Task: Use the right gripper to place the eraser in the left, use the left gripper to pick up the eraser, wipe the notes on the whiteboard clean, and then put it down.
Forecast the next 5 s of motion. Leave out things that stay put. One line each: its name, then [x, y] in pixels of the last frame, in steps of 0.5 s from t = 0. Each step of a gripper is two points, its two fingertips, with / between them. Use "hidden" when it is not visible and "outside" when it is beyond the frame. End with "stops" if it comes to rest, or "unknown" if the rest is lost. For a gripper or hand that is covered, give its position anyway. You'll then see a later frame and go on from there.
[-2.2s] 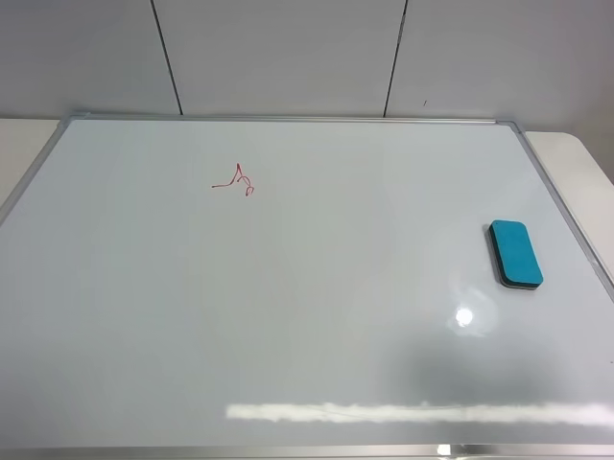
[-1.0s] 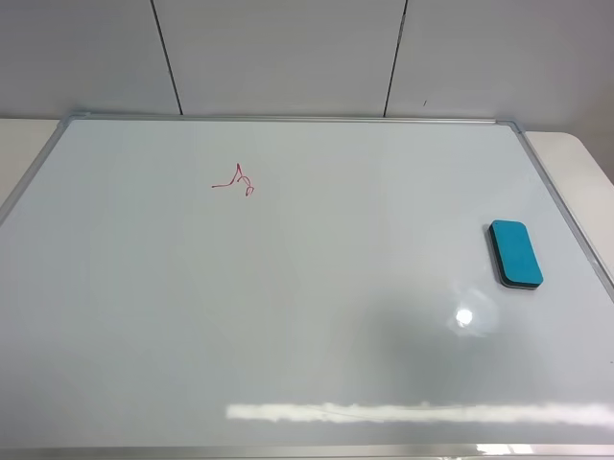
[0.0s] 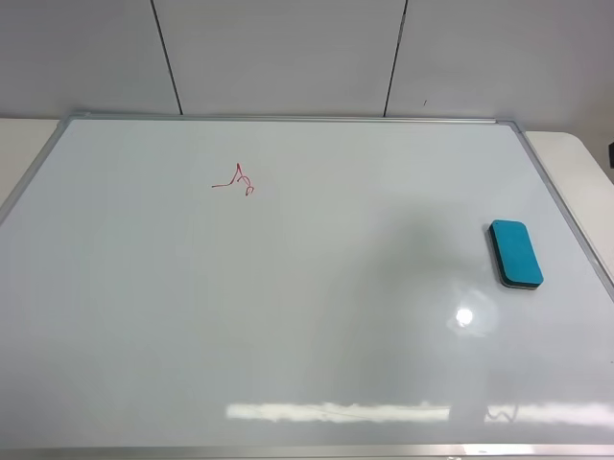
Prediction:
teal whiteboard eraser: [516, 254] [516, 254] [516, 254] [516, 254] [511, 254] [479, 253] [446, 251] [369, 277] [282, 290] [220, 284] [189, 282]
right gripper: outside outside outside outside [512, 239]/[521, 242] [474, 240]/[483, 243] [435, 242]/[444, 245] [355, 266]/[365, 269] [267, 279]/[278, 281] [205, 273]/[217, 275] [174, 271]/[186, 272]

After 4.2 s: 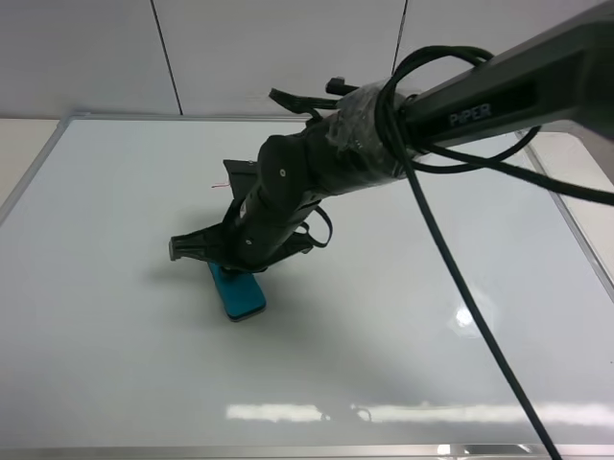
teal whiteboard eraser: [236, 285] [205, 283] [174, 281] [162, 281] stops
right gripper: [222, 274]/[233, 276] [190, 272]/[202, 274] [158, 270]/[172, 271] [177, 199]/[192, 200] [253, 92]/[271, 94] [452, 47]/[469, 50] outside outside outside outside outside

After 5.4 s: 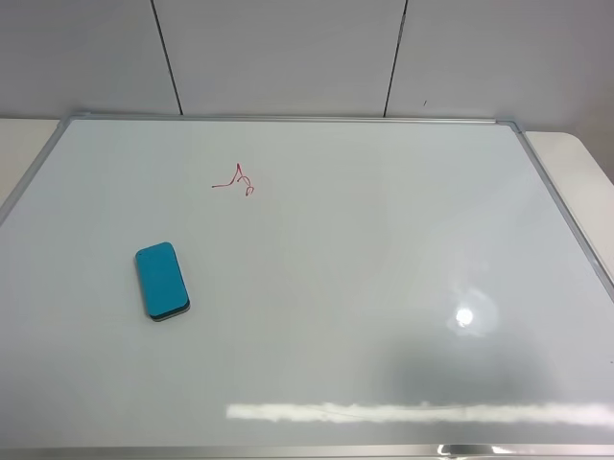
left gripper: outside outside outside outside outside outside outside outside [0, 254]/[14, 224] [5, 268]/[92, 239] [69, 270]/[158, 250]

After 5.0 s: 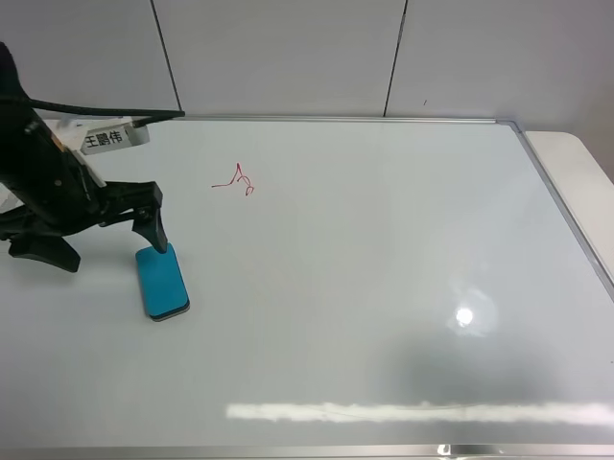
teal whiteboard eraser: [162, 281] [162, 281] [162, 281] [160, 282] [157, 272] [158, 217] [167, 187] [187, 183] [206, 179] [247, 194] [263, 198]
left gripper: [75, 270]/[163, 251] [118, 279]/[199, 263] [127, 287]/[205, 271] [134, 286]/[190, 276] [135, 274]/[179, 269] [138, 217]/[182, 218] [150, 186]/[191, 190] [171, 182]/[208, 186] [191, 179]/[225, 181] [233, 192]/[266, 198] [249, 196]/[282, 203]

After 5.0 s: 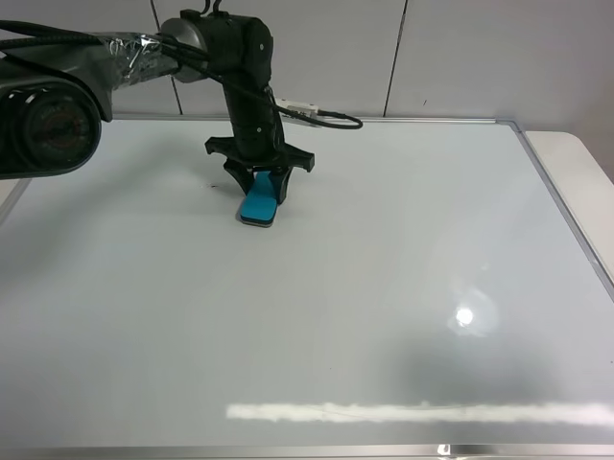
teal whiteboard eraser: [262, 197] [220, 173] [202, 164] [259, 183] [292, 203] [214, 175] [160, 154] [214, 170] [283, 187] [313, 188] [263, 155]
left gripper: [248, 195]/[281, 202] [206, 172]/[239, 176] [187, 163]/[220, 167] [245, 180]/[277, 188] [278, 197]/[310, 209] [199, 173]/[232, 179] [145, 155]/[178, 157] [200, 168]/[233, 173] [270, 182]/[302, 192] [301, 182]/[334, 193] [249, 150]/[286, 161]

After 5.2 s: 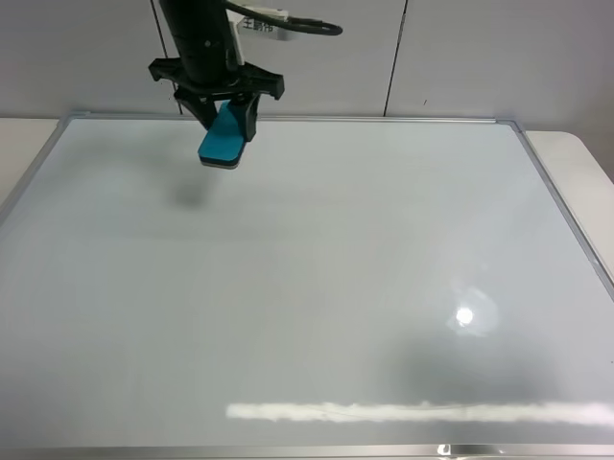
teal whiteboard eraser: [225, 134] [127, 195] [119, 224] [111, 254] [112, 273] [123, 281] stops
left gripper: [209, 130]/[249, 140] [106, 191]/[153, 200] [98, 221]/[145, 228] [90, 251]/[137, 256] [88, 267]/[137, 270] [90, 266]/[146, 268] [68, 236]/[149, 241] outside outside outside outside

